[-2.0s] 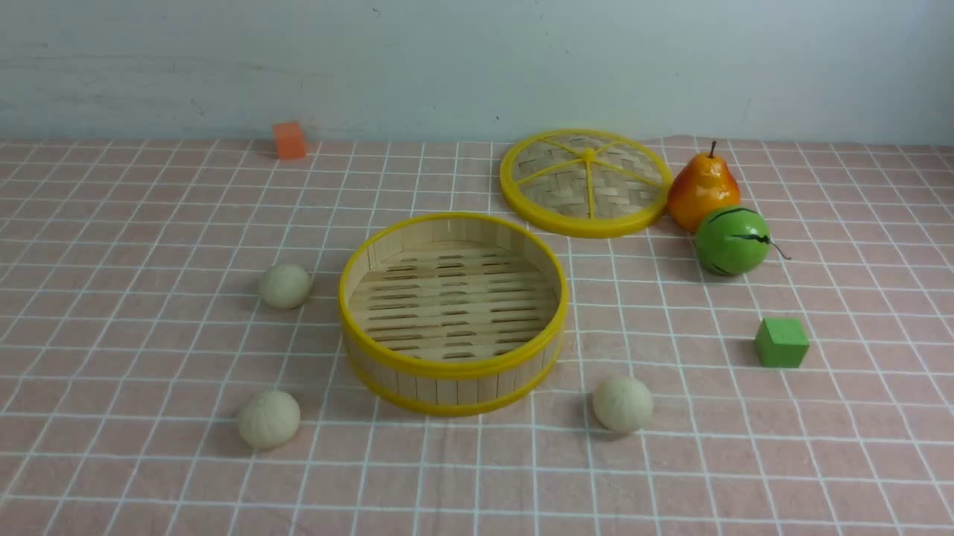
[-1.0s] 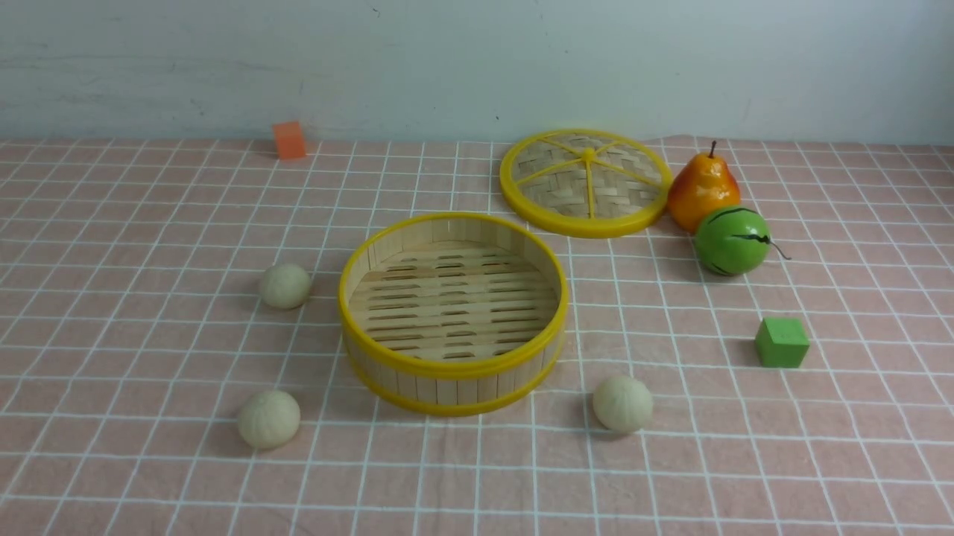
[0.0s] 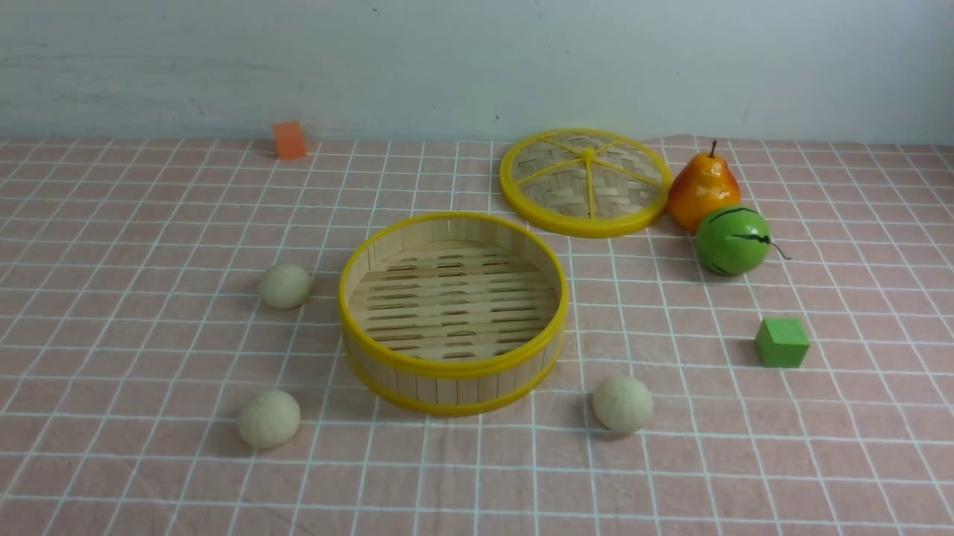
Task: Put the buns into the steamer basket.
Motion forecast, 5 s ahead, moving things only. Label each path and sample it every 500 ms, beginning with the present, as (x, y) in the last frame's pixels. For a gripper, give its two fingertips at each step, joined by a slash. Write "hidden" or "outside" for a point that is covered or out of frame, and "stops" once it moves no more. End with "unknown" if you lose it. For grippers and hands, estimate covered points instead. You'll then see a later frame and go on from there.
white bun: (268, 418) (268, 418) (268, 418) (268, 418) (267, 418) (268, 418) (270, 423) (347, 243) (413, 286) stops
robot's left gripper: outside outside (139, 387)/(139, 387) (245, 367)/(279, 370) (295, 365)/(295, 365) (277, 330)/(285, 332) (255, 411)/(278, 412) (336, 237)/(336, 237) (407, 283)/(426, 286) (284, 227)/(335, 232) (281, 283)/(286, 283)
robot's right gripper: outside outside (880, 477)/(882, 476) (786, 468)/(788, 467) (775, 464)/(777, 463) (774, 467)/(777, 466) (770, 466)/(773, 465) (769, 460)/(773, 459) (753, 474)/(758, 473) stops

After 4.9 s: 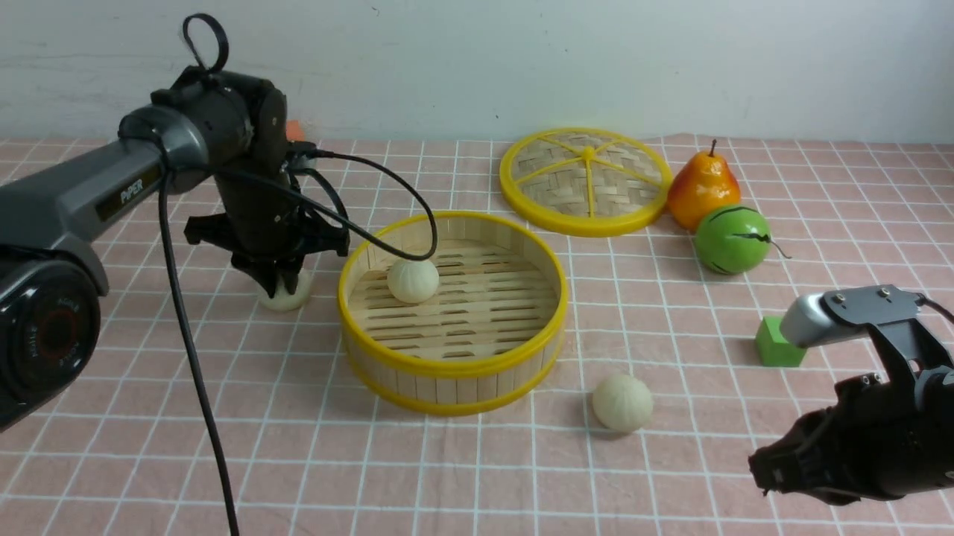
white bun: (283, 289) (382, 267) (444, 329) stops
white bun: (623, 404) (623, 404) (623, 404) (623, 404) (622, 405) (591, 337) (492, 285) stops
robot's left gripper: (276, 285)/(296, 286) (302, 199)/(302, 199) (444, 324)/(446, 325) (400, 229)/(453, 237) (208, 307)/(225, 311) (1, 485)/(18, 485) outside/(8, 471) outside/(8, 474) stops
robot's right gripper: (753, 474)/(759, 472) (753, 474)/(759, 472) (751, 484)/(758, 482) (678, 427)/(706, 416) (606, 389)/(635, 380) (592, 275)/(594, 273) (484, 292)/(496, 285) (576, 113)/(600, 101) (815, 265)/(815, 265) outside (942, 514)/(944, 514)

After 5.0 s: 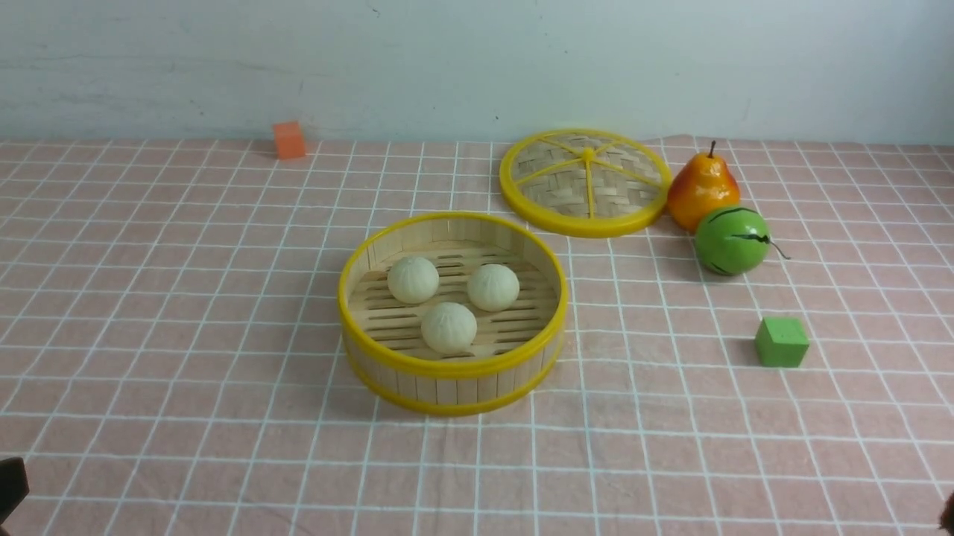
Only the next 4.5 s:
robot's left gripper: outside/(11, 479) outside/(12, 479) outside/(13, 484) outside outside stops
robot's right gripper: (942, 514)/(944, 514) outside outside outside outside stops

